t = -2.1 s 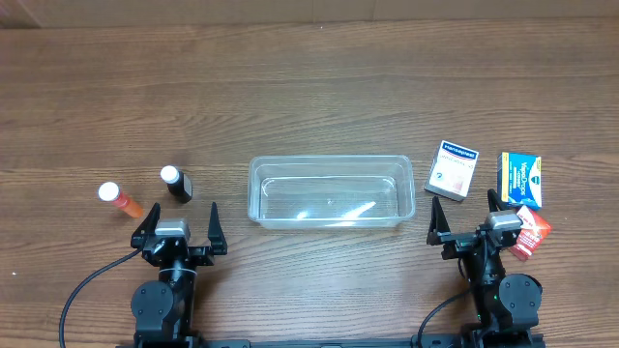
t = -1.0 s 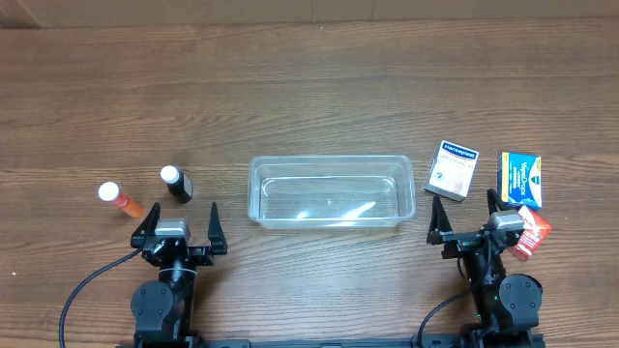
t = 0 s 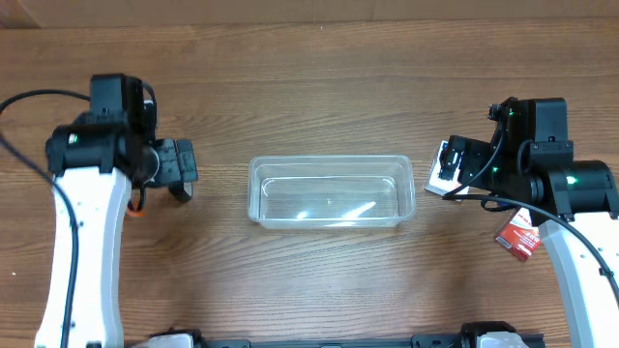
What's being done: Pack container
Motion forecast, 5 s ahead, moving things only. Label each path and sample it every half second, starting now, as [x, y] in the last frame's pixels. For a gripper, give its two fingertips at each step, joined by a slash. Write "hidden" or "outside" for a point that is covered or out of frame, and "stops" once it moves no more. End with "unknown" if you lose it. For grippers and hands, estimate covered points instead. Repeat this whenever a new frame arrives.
dark bottle with white cap: [177, 185] [178, 185] [178, 186] hidden [272, 183] [272, 182] [272, 182] [272, 182] [272, 182] hidden hidden
orange tube with white cap: [121, 200] [121, 200] [121, 200] [121, 200] [121, 200] [121, 200] [121, 200] [123, 201] [127, 204] [224, 197] [272, 196]
robot's left gripper: [130, 180]/[189, 168] [160, 178]/[197, 171] [172, 182]/[186, 180] [244, 167]/[259, 168] [270, 175]/[282, 177] [257, 170]/[282, 175] [46, 202]/[107, 164] [99, 210]/[138, 187] [114, 201]/[126, 194] [240, 181]/[253, 180] [262, 194]/[274, 194]
robot's right gripper: [442, 157]/[497, 168] [442, 158]/[497, 169] [442, 158]/[497, 169] [442, 158]/[497, 169] [442, 158]/[497, 169] [442, 158]/[497, 169] [446, 158]/[502, 169] [447, 159]/[503, 170] [447, 159]/[503, 170] [463, 155]/[517, 172] [462, 156]/[517, 173]

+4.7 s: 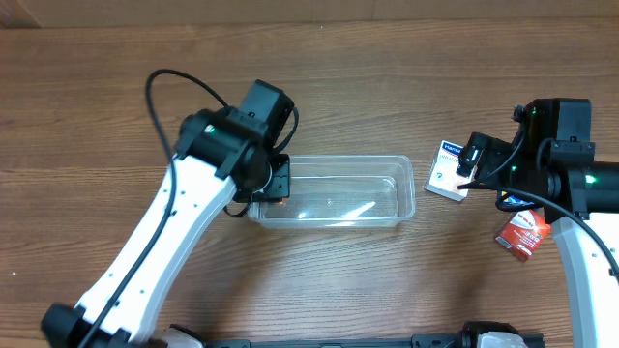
white Hansaplast box: [452, 171] [452, 171] [452, 171] [452, 171] [452, 171] [432, 177] [398, 187] [378, 193] stops
robot's left gripper: [263, 193]/[276, 192] [269, 193]/[281, 192] [251, 202]/[295, 202] [162, 167]/[222, 153] [123, 169]/[182, 147] stops
robot's right gripper: [462, 156]/[517, 173] [462, 156]/[517, 173] [462, 156]/[517, 173] [482, 123]/[542, 143] [433, 167]/[478, 181] [435, 172]/[465, 181] [391, 161]/[427, 160] [371, 187]/[405, 185] [537, 126]/[594, 154] [517, 157]/[573, 164] [505, 171]/[554, 177]

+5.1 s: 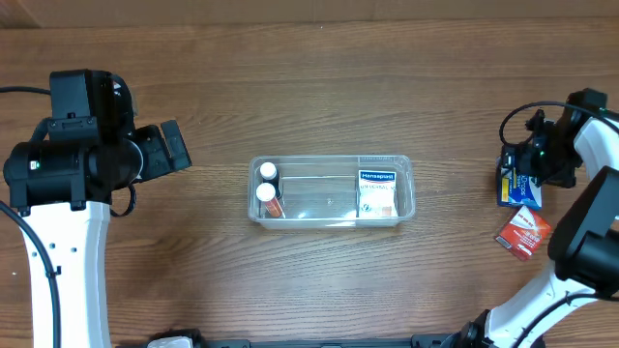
blue and yellow VapoDrops box: [520, 180] [519, 178] [467, 151] [387, 162] [352, 190] [342, 195] [336, 194] stops
robot's right gripper: [501, 174]/[549, 180] [504, 179]/[538, 183] [480, 123]/[517, 130] [335, 161]/[371, 164] [336, 192]/[367, 193] [326, 199]/[356, 196] [318, 197]/[347, 196] [317, 196]/[349, 197] [321, 177]/[361, 177] [436, 158]/[464, 168] [401, 173]/[401, 173]

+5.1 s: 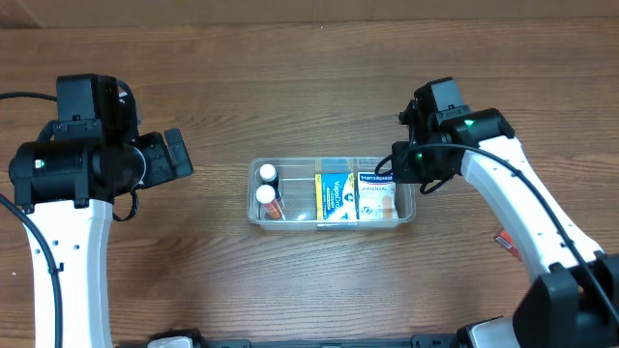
small red box: [523, 233] [523, 233] [523, 233] [523, 234] [505, 223] [404, 171] [301, 192] stops
robot's left gripper: [126, 176]/[186, 157] [126, 176]/[185, 157] [126, 176]/[185, 157] [126, 175]/[185, 156] [126, 175]/[185, 156] [127, 175]/[185, 156] [127, 176]/[186, 157] [127, 177]/[186, 157] [127, 177]/[186, 158] [133, 168]/[196, 158] [137, 243]/[199, 233]
robot's right gripper: [398, 174]/[398, 174] [391, 164]/[392, 164] [543, 153]/[588, 196] [515, 218]/[551, 257] [514, 227]/[537, 252] [353, 159]/[388, 158] [285, 184]/[317, 185] [283, 192]/[317, 193] [316, 176]/[349, 177] [454, 121]/[511, 132] [459, 198]/[518, 208]

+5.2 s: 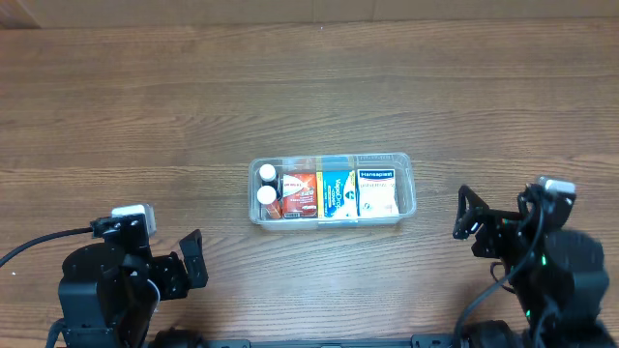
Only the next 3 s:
robot's left gripper: [137, 243]/[200, 233] [137, 243]/[200, 234] [137, 244]/[200, 235] [148, 212]/[205, 207] [156, 208]/[209, 203] [156, 208]/[209, 203] unknown
robot's right gripper: [462, 191]/[522, 198] [434, 199]/[489, 193] stops

